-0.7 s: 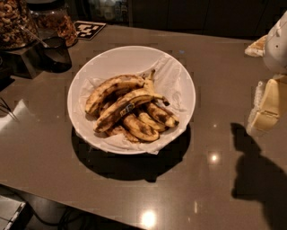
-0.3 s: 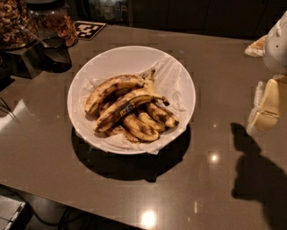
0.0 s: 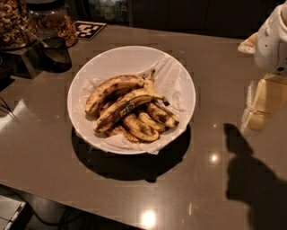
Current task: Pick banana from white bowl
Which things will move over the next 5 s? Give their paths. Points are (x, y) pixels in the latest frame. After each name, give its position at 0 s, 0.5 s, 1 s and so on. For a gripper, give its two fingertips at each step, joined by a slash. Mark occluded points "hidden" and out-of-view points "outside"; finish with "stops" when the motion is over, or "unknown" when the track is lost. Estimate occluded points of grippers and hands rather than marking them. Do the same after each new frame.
robot gripper: (248, 134)/(240, 49) (225, 131)/(210, 43) (206, 127)/(193, 41) (193, 124)/(184, 43) (191, 128)/(180, 49) (191, 129)/(180, 49) (191, 129)/(181, 49) (167, 115)/(157, 46) (159, 113)/(149, 49) (154, 115)/(145, 55) (144, 111)/(135, 60)

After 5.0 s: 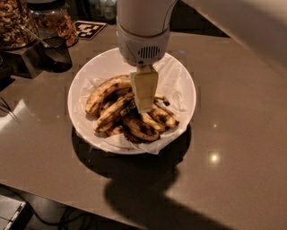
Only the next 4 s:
robot gripper: (144, 111)/(135, 60) (137, 112)/(127, 65) (134, 116)/(124, 74) (134, 121)/(123, 83) (135, 123)/(125, 87) (133, 117)/(126, 93) (131, 116)/(126, 94) (131, 116)/(125, 93) (133, 115)/(125, 91)

